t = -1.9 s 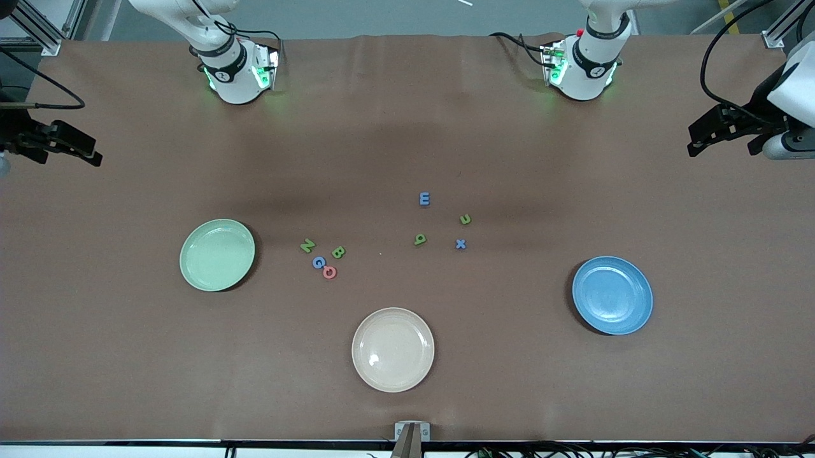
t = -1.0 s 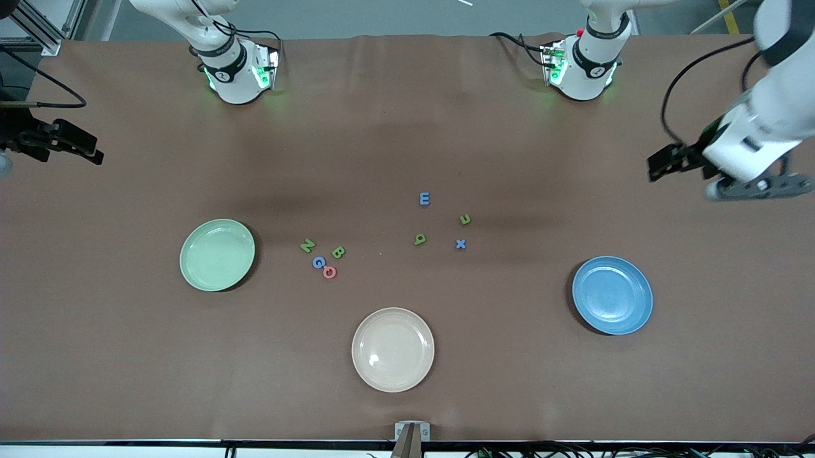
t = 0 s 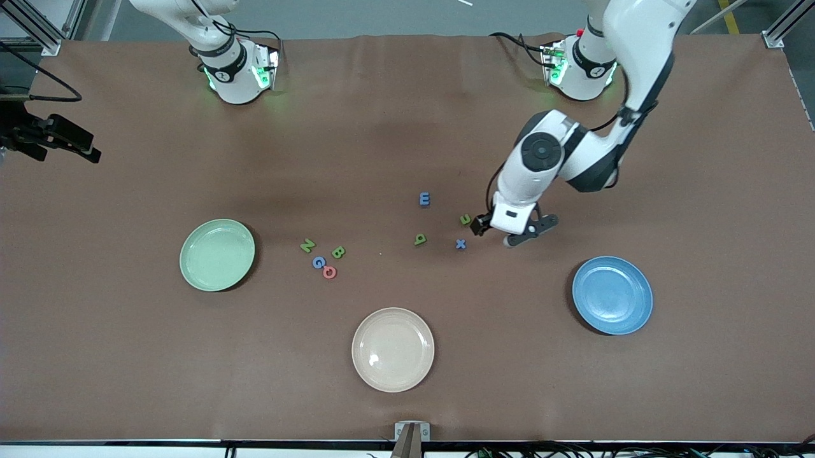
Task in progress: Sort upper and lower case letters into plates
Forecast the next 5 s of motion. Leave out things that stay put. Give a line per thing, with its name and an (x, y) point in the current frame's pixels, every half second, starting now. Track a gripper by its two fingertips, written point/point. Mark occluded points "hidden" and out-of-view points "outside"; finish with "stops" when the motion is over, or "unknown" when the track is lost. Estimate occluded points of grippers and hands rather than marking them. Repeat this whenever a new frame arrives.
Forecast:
green letter u: (465, 219) hidden hidden hidden hidden hidden hidden (623, 281) stops
robot's left gripper: (480, 232)/(509, 218) (460, 228)/(480, 216) (457, 224)/(473, 215) (467, 230)/(474, 225) (547, 268)/(556, 263) (617, 286)/(626, 281) (591, 294)/(620, 279) (486, 263)/(519, 257) (446, 258)/(477, 253) (444, 264)/(473, 259) (444, 253)/(466, 248)
robot's right gripper: (49, 158)/(98, 159) (69, 190)/(115, 191) (120, 237)/(159, 245) (209, 236)/(240, 254) (265, 240)/(287, 254) (295, 240)/(316, 253) (297, 239)/(318, 252) (302, 241)/(314, 249) (302, 243)/(312, 248) (243, 251)/(255, 255) (211, 242)/(222, 244)

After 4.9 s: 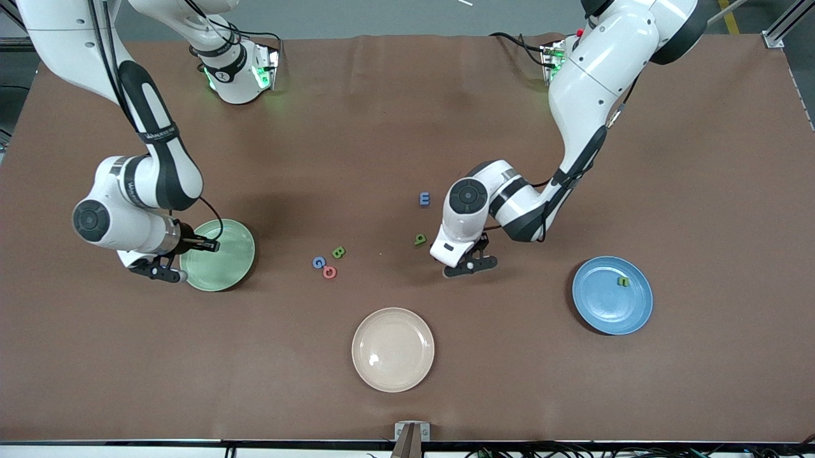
robot's left gripper: (445, 258)/(468, 253) (452, 241)/(471, 236) (449, 244)/(468, 241) (453, 245)/(466, 242) (454, 244)/(463, 243) (507, 278)/(515, 275) (587, 292)/(595, 288) (569, 291)/(597, 279) (455, 258)/(485, 244) (413, 244)/(440, 230) (406, 247)/(427, 232)
robot's right gripper: (207, 244)/(218, 247) (221, 233)/(231, 236) (214, 235)/(235, 239) (244, 242)/(274, 254) (274, 257)/(302, 273) (295, 260)/(320, 277) (300, 259)/(325, 275) (304, 259)/(324, 272) (310, 257)/(329, 269) (317, 256)/(332, 266) (317, 257)/(330, 265)

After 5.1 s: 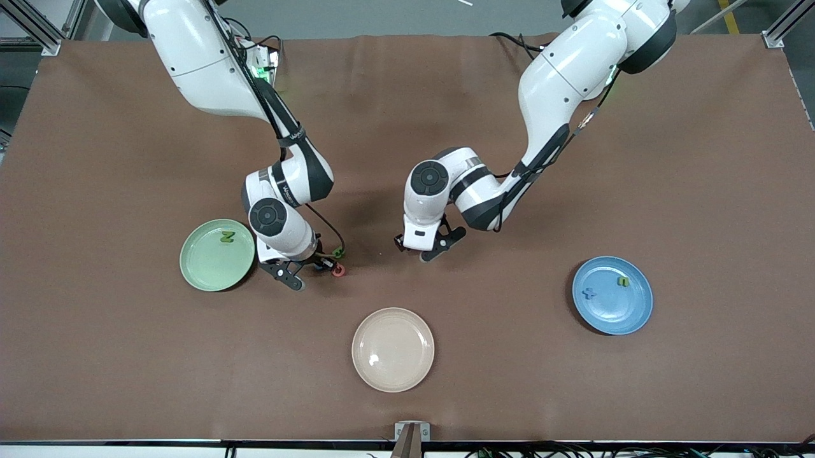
blue letter G: (318, 262) hidden hidden hidden (209, 251) hidden (209, 251) stops
robot's left gripper: (407, 246)/(427, 232) (410, 244)/(427, 231) (414, 243)/(423, 235) (444, 268)/(453, 258) (544, 292)/(554, 282) (603, 282)/(614, 274) (601, 284)/(625, 267) (528, 264)/(557, 246) (441, 220)/(470, 213) (410, 198)/(433, 196) (415, 203)/(434, 202)
robot's right gripper: (317, 258)/(329, 265) (303, 258)/(313, 265) (212, 256)/(224, 259) (199, 248)/(210, 250) (198, 247)/(217, 250) (209, 253)/(240, 262) (277, 256)/(305, 273) (308, 266)/(334, 282) (327, 259)/(353, 276) (332, 262)/(350, 273) (336, 267)/(346, 273)

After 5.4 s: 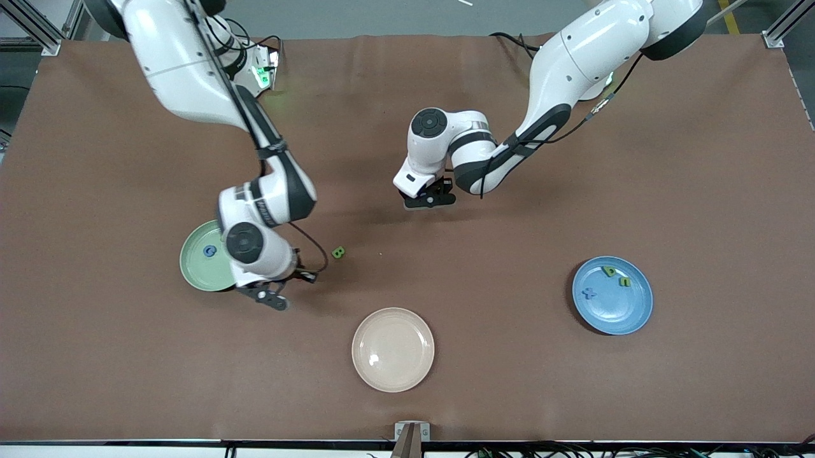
robot's left gripper: (415, 201)/(432, 200) (424, 210)/(433, 208) (490, 258)/(500, 255) (584, 287)/(594, 284) (606, 296)/(628, 287) (611, 298)/(647, 282) (651, 297)/(693, 279) (675, 265)/(726, 254) (694, 214)/(749, 203) (707, 171)/(765, 164) (688, 163)/(744, 158)
robot's right gripper: (295, 270)/(307, 275) (232, 253)/(245, 256) (231, 244)/(242, 246) (227, 241)/(244, 245) (236, 243)/(268, 253) (307, 242)/(335, 257) (324, 239)/(348, 254) (329, 243)/(347, 253) (335, 247)/(342, 252) (287, 256)/(296, 260) (216, 264)/(225, 266)

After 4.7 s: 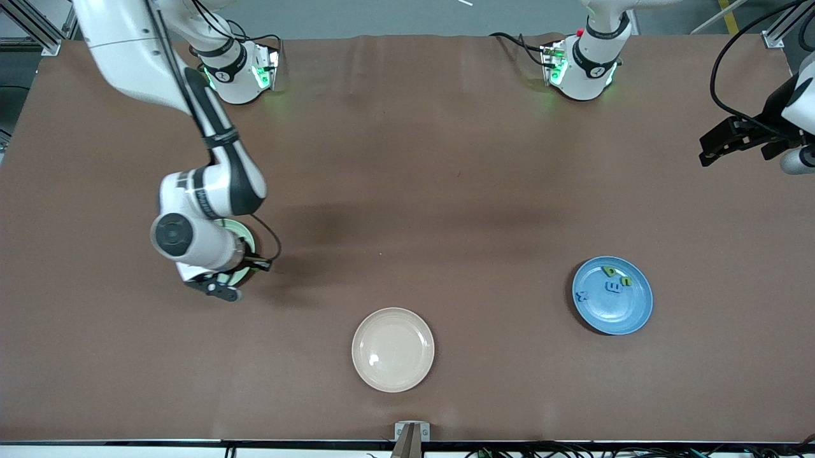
robot's right gripper: (258, 260)/(267, 263) (209, 263)/(218, 265) (219, 259)/(227, 261) (220, 259)/(229, 261) (210, 258)/(233, 263) (174, 256)/(209, 259) (109, 236)/(149, 239) (69, 238)/(113, 241) (42, 237)/(89, 241) (49, 223)/(95, 226) (45, 209)/(93, 212)

